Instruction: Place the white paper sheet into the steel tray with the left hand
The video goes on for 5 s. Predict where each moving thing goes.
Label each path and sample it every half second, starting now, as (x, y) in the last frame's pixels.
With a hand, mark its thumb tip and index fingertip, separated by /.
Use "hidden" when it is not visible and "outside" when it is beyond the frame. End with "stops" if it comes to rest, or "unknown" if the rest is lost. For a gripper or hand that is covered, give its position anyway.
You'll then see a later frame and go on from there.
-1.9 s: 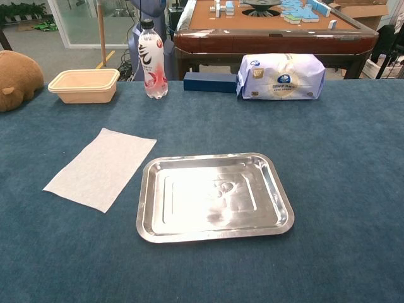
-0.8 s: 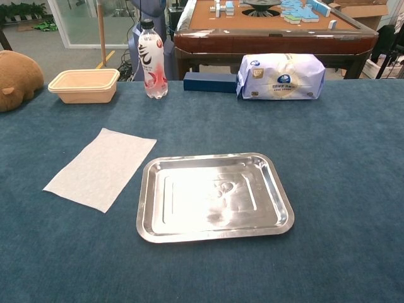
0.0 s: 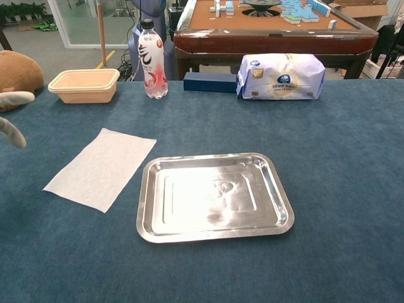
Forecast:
white five-fingered robot hand: (0, 187)/(23, 146) (18, 197)/(43, 160) (32, 201)/(55, 168) (40, 205)/(63, 174) (41, 203)/(64, 174) (43, 201)/(64, 172) (44, 199)/(65, 171) (47, 199)/(68, 172) (52, 199)/(71, 171) (54, 198)/(73, 171) (57, 193)/(70, 174)

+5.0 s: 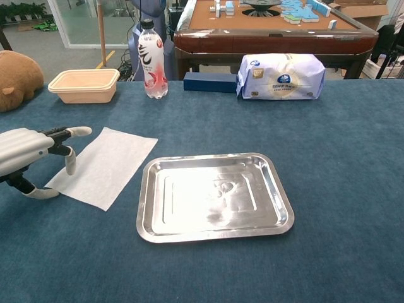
white paper sheet: (102, 167) (104, 164) (103, 164) (99, 164) (93, 157) (82, 149) (89, 154) (99, 158) (114, 158) (150, 182) (170, 194)
white five-fingered robot hand: (57, 193)/(70, 174) (58, 186)/(68, 174) (57, 180)/(64, 176) (50, 170)/(56, 170) (42, 153)/(47, 154) (46, 140)/(50, 141) (59, 146)/(64, 145) (68, 148)/(74, 147) (82, 146)/(87, 145) (95, 157)/(101, 157) (113, 175)/(119, 175)

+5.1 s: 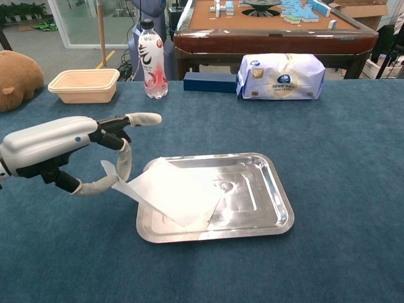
white paper sheet: (173, 196) (178, 196) (181, 202) (184, 201) (188, 199) (195, 201) (207, 202) (215, 200) (218, 199) stops
white five-fingered robot hand: (117, 179)/(122, 179) (121, 181)/(126, 183) (124, 182)/(130, 184) (133, 171)/(138, 173) (143, 164)/(148, 163) (146, 164)/(163, 153) (154, 172)/(179, 145) (159, 169)/(183, 143) (159, 164)/(182, 135) (137, 151)/(161, 114) (68, 147)/(96, 97)

